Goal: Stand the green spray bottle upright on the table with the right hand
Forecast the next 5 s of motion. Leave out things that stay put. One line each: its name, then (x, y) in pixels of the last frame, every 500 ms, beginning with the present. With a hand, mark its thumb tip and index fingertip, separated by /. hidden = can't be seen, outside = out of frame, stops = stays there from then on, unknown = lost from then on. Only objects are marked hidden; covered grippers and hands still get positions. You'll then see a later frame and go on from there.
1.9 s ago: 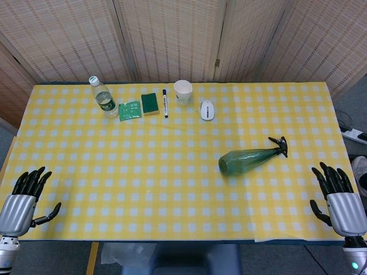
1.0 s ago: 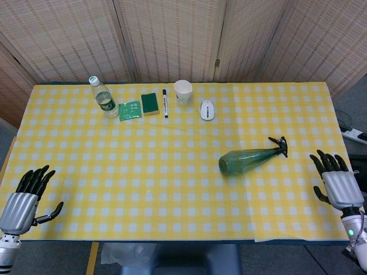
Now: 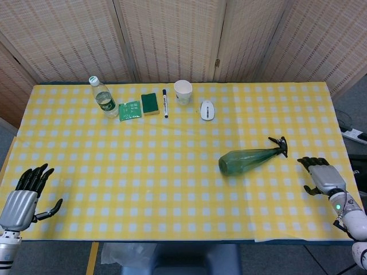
green spray bottle: (251, 159) (251, 159) (251, 159) (250, 158) (239, 154) (228, 154) (229, 153) (231, 153) (240, 148) (263, 139) (265, 134)
left robot hand: (62, 199)/(54, 169) (60, 201)/(51, 169) (60, 201)/(50, 169) (58, 201)/(49, 169) (59, 202)/(50, 170) (56, 202)/(46, 169) (57, 202)/(48, 169) (58, 203)/(49, 170) (60, 205)/(52, 171) (64, 202)/(56, 170) (64, 202)/(57, 170)
right robot hand: (304, 186)/(298, 160) (295, 184)/(286, 160) (284, 180)/(275, 156) (279, 178)/(271, 154) (261, 166)/(253, 143) (243, 160)/(233, 136) (224, 174)/(212, 150) (202, 195)/(189, 171) (224, 194)/(212, 171) (267, 183)/(259, 159) (284, 159)/(281, 133)

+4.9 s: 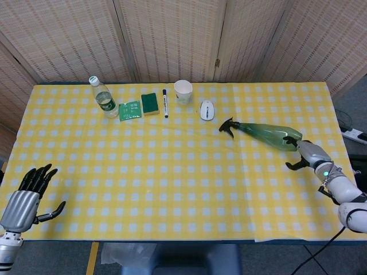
green spray bottle: (265, 134) (264, 135) (264, 135) (264, 135) (264, 135) (260, 131) (245, 127) (246, 137) (248, 151) (248, 160) (254, 165)
left robot hand: (65, 202)/(57, 170) (61, 202)/(53, 170) (58, 205)/(50, 171) (55, 203)/(48, 169) (54, 202)/(47, 169) (54, 203)/(47, 169) (57, 204)/(50, 171) (61, 206)/(54, 172) stops
right robot hand: (286, 163)/(283, 138) (274, 144)/(273, 113) (261, 140)/(260, 113) (256, 139)/(256, 113) (252, 142)/(253, 119) (247, 136)/(248, 116) (236, 132)/(237, 113) (241, 142)/(243, 122) (246, 156)/(249, 137) (248, 164)/(249, 147) (256, 170)/(257, 151)

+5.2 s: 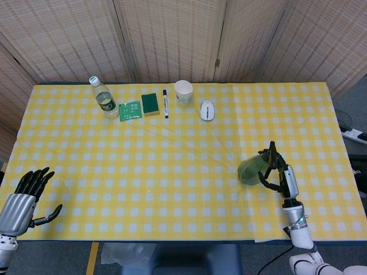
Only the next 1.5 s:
right robot hand: (259, 172)/(259, 152) (270, 164)/(272, 144) (289, 181)/(296, 155) (317, 191)/(327, 159)

